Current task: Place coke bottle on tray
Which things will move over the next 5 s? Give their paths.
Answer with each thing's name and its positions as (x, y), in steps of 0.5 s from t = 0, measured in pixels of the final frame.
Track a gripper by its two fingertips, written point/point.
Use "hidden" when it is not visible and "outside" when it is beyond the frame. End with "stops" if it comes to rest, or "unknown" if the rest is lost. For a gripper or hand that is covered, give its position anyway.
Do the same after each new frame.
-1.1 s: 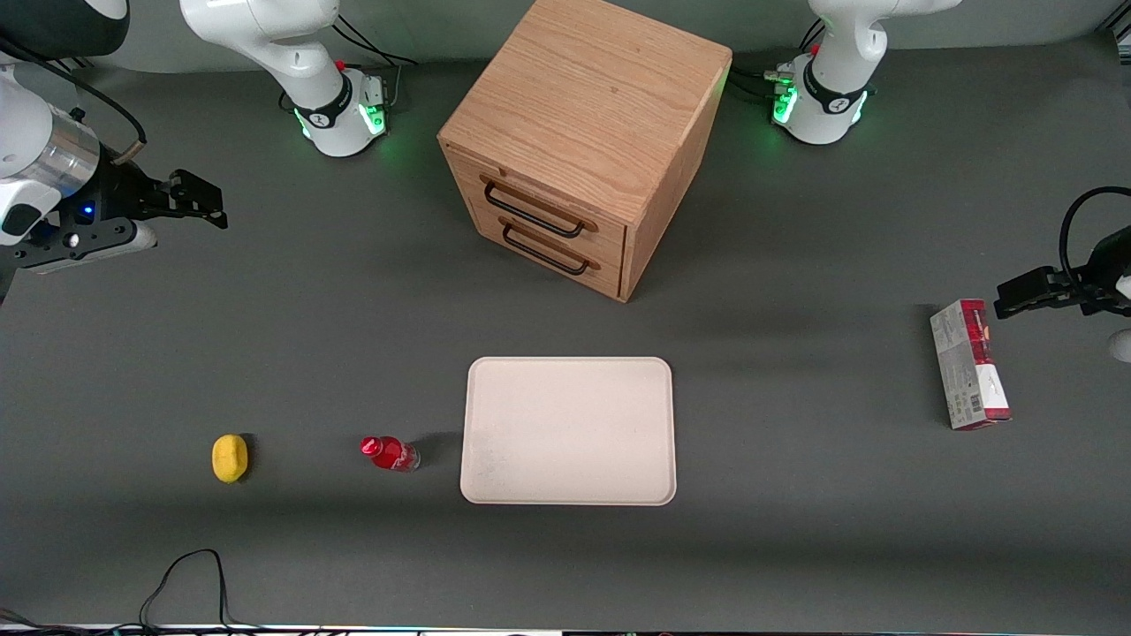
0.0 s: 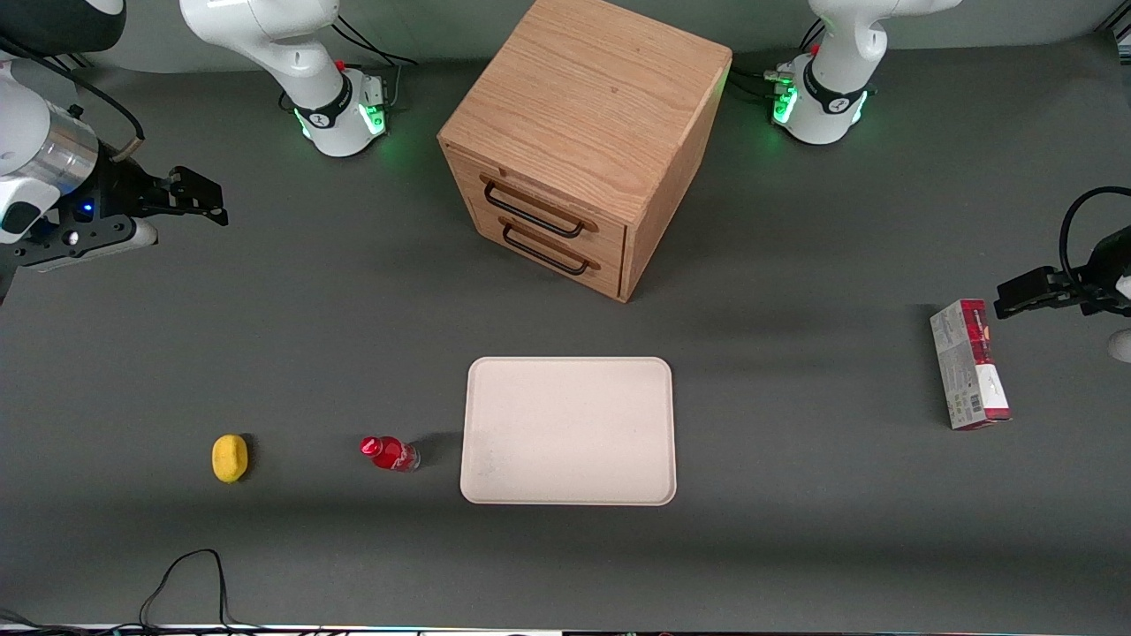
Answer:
red coke bottle: (391, 454) (391, 454) (391, 454) (391, 454) (391, 454) (391, 454) (391, 454) (391, 453) (374, 436) (314, 386) (294, 342)
gripper: (160, 238)/(224, 221) (174, 258)/(242, 241) (273, 354)/(338, 349) (295, 388)/(358, 384) (347, 439)/(401, 436) (345, 444)/(399, 441) (352, 447)/(403, 445) (369, 448)/(389, 446) (362, 434)/(380, 433) (269, 368)/(291, 367) (229, 272)/(251, 269)

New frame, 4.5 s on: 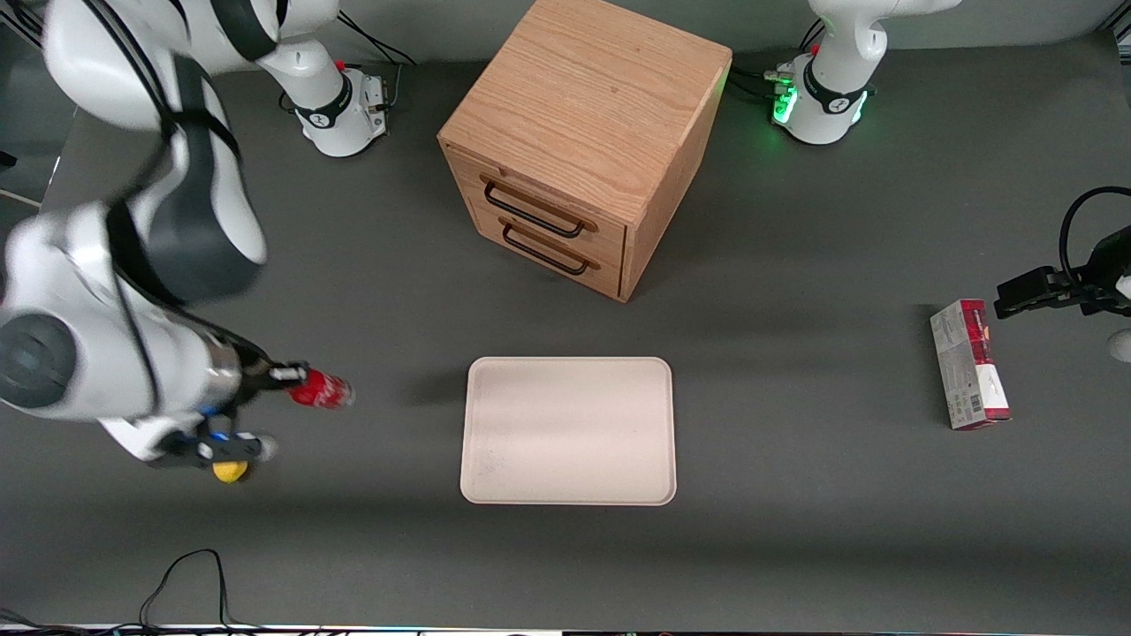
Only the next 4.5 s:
red coke bottle: (315, 387) (295, 343) (289, 313) (391, 390) (443, 435) (465, 459) (474, 462) stops
gripper: (272, 370)/(293, 369) (230, 273)/(251, 270) (245, 292)/(266, 289) (352, 370)/(371, 373) (426, 418)/(444, 424) (448, 443)/(465, 449) (461, 439)/(477, 446) (454, 436)/(490, 451) (446, 432)/(495, 453) (420, 410)/(473, 427)

